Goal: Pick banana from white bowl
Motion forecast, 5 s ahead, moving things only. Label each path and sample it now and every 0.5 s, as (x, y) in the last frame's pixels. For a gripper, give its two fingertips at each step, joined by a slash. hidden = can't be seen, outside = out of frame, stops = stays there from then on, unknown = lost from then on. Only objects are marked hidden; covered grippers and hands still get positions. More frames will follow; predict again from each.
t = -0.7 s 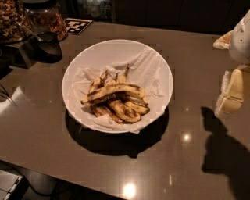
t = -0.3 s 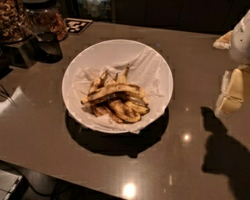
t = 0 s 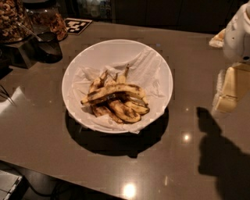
robot gripper: (218, 116)/(210, 44) (207, 117)/(192, 46) (194, 115)/(178, 45) (180, 110)/(165, 42) (163, 105)/(151, 39) (151, 103)/(138, 39) (135, 103)/(123, 51) (126, 103)/(116, 65) (125, 102)/(118, 75) (123, 99)/(120, 84) (124, 96)/(121, 84)

